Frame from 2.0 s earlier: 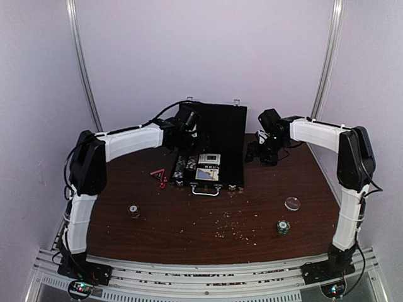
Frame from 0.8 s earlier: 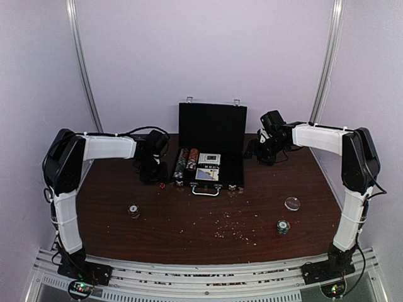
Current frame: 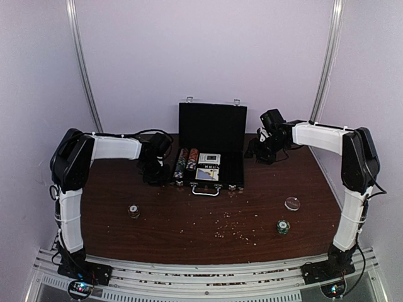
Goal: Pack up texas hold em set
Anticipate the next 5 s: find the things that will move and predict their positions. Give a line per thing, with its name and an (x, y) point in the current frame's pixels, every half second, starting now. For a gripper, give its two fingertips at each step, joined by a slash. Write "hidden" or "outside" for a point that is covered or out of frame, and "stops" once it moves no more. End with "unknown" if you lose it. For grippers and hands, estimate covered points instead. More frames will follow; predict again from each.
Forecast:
robot's left gripper: (161, 185)/(166, 184) (160, 184)/(167, 184) (161, 183)/(164, 183) (165, 169)/(168, 169) (200, 161)/(203, 160) (204, 165)/(207, 164) (201, 166)/(203, 166) (200, 166)/(203, 166) (201, 166)/(206, 165) (200, 166)/(210, 164) (197, 164)/(206, 162)

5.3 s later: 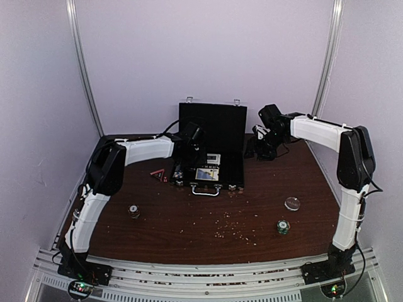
robot's left gripper: (197, 164)/(206, 162) (199, 166)/(208, 164) (201, 166)/(210, 164) (187, 156)/(202, 155) (157, 159)/(171, 158) (162, 171)/(171, 170) (162, 174)/(168, 174) (163, 176)/(168, 176) (163, 180)/(167, 180) stops

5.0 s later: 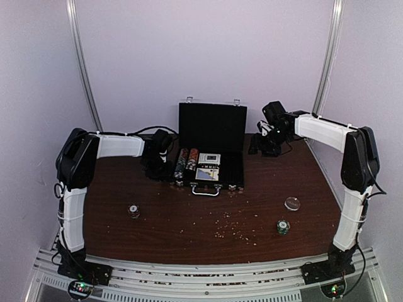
robot's left gripper: (164, 179)/(167, 179) (168, 166)/(171, 166) (198, 155)/(200, 154) (198, 168)/(200, 168) (197, 166)/(200, 166) (197, 165)/(200, 165) (199, 165)/(201, 165) (197, 165)/(205, 164) (189, 160)/(198, 159) (192, 161)/(198, 161) (197, 165)/(201, 165)

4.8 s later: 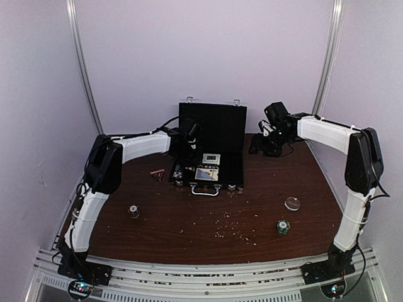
robot's left gripper: (195, 164)/(200, 163) (197, 165)/(200, 165) (198, 165)/(199, 164) (195, 165)/(198, 165) (189, 156)/(194, 156) (172, 142)/(183, 140) (148, 166)/(165, 163) (129, 164)/(152, 160) (112, 146)/(134, 139) (112, 147)/(134, 142) (116, 145)/(138, 141)
robot's right gripper: (250, 152)/(264, 154) (249, 153)/(263, 156) (249, 153)/(263, 155) (249, 153)/(263, 155) (249, 153)/(263, 155) (250, 152)/(264, 155) (260, 156)/(275, 158) (284, 184)/(300, 185) (287, 194)/(305, 198) (286, 198)/(304, 203) (285, 201)/(303, 205)

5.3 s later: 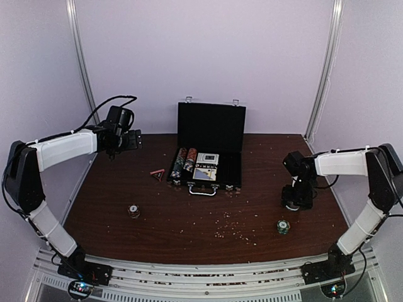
clear round dealer button: (292, 203) (292, 203) (292, 203) (291, 203) (285, 201) (258, 191) (231, 180) (207, 172) stops
robot's left gripper: (117, 143)/(138, 140) (116, 143)/(138, 140) (116, 142)/(137, 139) (116, 142)/(137, 139) (115, 142)/(136, 138) (113, 140)/(134, 137) (109, 135)/(130, 132) (109, 138)/(130, 138) (115, 145)/(135, 146) (122, 155)/(141, 156) (135, 167)/(151, 167)
robot's right gripper: (284, 206)/(300, 208) (283, 205)/(300, 208) (283, 203)/(300, 207) (283, 202)/(299, 206) (284, 201)/(298, 204) (277, 197)/(292, 199) (230, 179)/(246, 181) (200, 169)/(214, 170) (199, 171)/(213, 173) (195, 172)/(214, 173) (200, 151)/(219, 157)

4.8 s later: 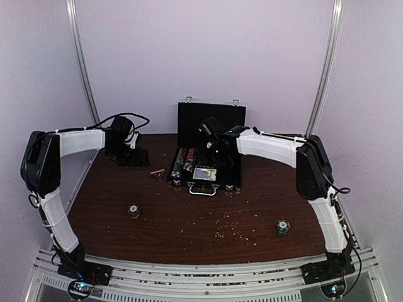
red and black triangular marker: (158, 174) (158, 174) (158, 174) (158, 174) (158, 174) (157, 174) (157, 174) (156, 174) (157, 169) (163, 157) (183, 157)
robot's left gripper: (132, 164)/(149, 164) (140, 171)/(155, 171) (145, 170)/(160, 172) (149, 174)/(164, 176) (148, 173)/(162, 177) (148, 173)/(161, 177) (149, 173)/(162, 177) (150, 172)/(161, 176) (147, 170)/(159, 173) (156, 155)/(168, 158) (182, 156)/(193, 158)
robot's right gripper: (197, 160)/(215, 164) (206, 146)/(224, 153) (206, 146)/(224, 153) (207, 148)/(224, 155) (208, 154)/(226, 161) (208, 154)/(226, 161) (208, 154)/(225, 161) (208, 154)/(225, 161) (210, 153)/(227, 160) (229, 142)/(246, 151) (252, 135)/(269, 145)

